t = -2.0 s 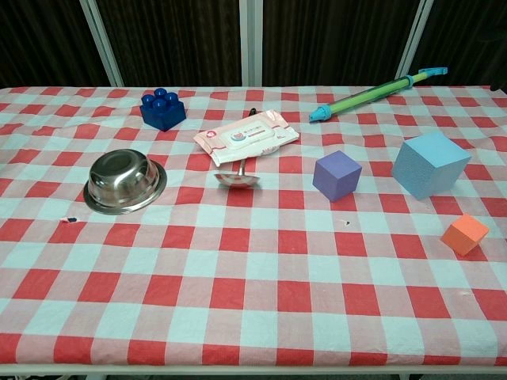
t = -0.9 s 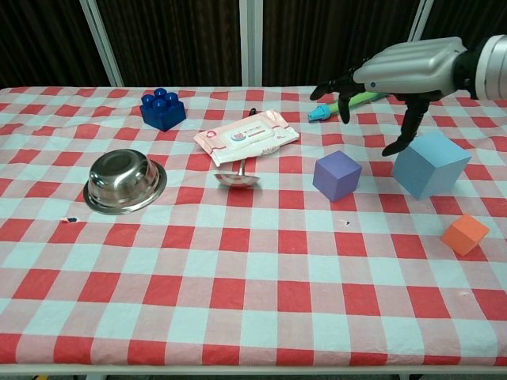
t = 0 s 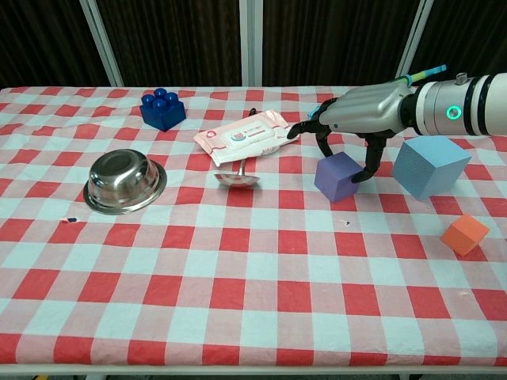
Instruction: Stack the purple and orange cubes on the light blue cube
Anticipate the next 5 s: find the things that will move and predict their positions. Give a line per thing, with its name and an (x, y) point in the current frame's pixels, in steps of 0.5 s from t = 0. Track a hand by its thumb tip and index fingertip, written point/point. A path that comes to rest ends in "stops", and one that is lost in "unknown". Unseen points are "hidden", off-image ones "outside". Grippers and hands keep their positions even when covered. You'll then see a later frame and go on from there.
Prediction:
purple cube: (338, 177) (341, 164) (398, 89) (454, 93) (475, 109) (471, 119) (461, 130) (456, 135) stops
five-fingered robot hand: (353, 180)/(288, 138) (354, 166)/(292, 121) (414, 90)/(338, 43) (472, 96)/(397, 44) (494, 112)/(420, 60) (489, 121)/(417, 71) (478, 131)/(406, 87) (474, 137)/(402, 93) (469, 139)/(400, 97) (476, 136)/(395, 80) (498, 175)/(392, 106)

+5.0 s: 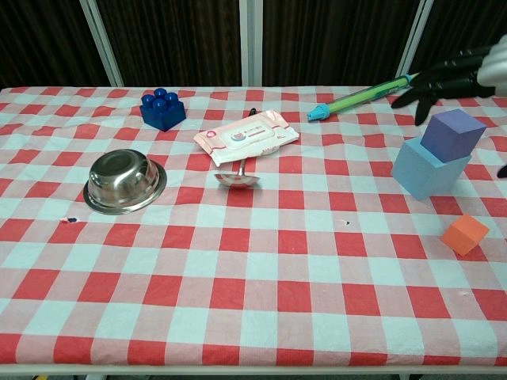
orange cube: (464, 234) (464, 234) (464, 234) (464, 234) (464, 234) (464, 234) (464, 234) (460, 229) (439, 219) (422, 146) (429, 89)
five-fingered robot hand: (498, 175)/(392, 106) (505, 220)/(416, 161) (505, 237)/(407, 185) (494, 245)/(396, 198) (485, 246)/(391, 202) (481, 246)/(389, 203) (475, 244)/(388, 203) (469, 239)/(383, 196) (448, 229)/(361, 185) (429, 156)/(337, 104) (432, 97)/(346, 44)

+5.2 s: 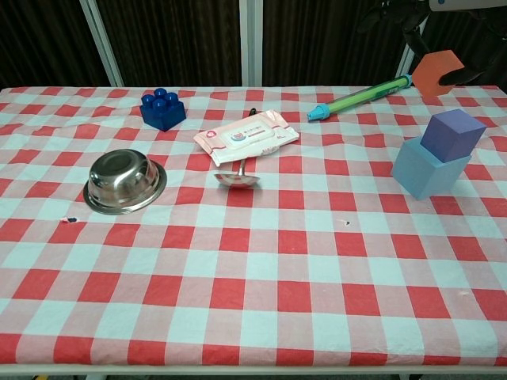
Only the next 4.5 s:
orange cube: (438, 74) (461, 87) (461, 88) (467, 89) (480, 92) (479, 103) (473, 106) stops
five-fingered robot hand: (439, 82)/(358, 30) (461, 93)/(384, 51) (463, 95)/(384, 51) (471, 95)/(389, 51) (485, 98)/(403, 55) (484, 108)/(404, 68) (478, 110)/(399, 71) (478, 114)/(399, 76) (478, 106)/(390, 55) outside

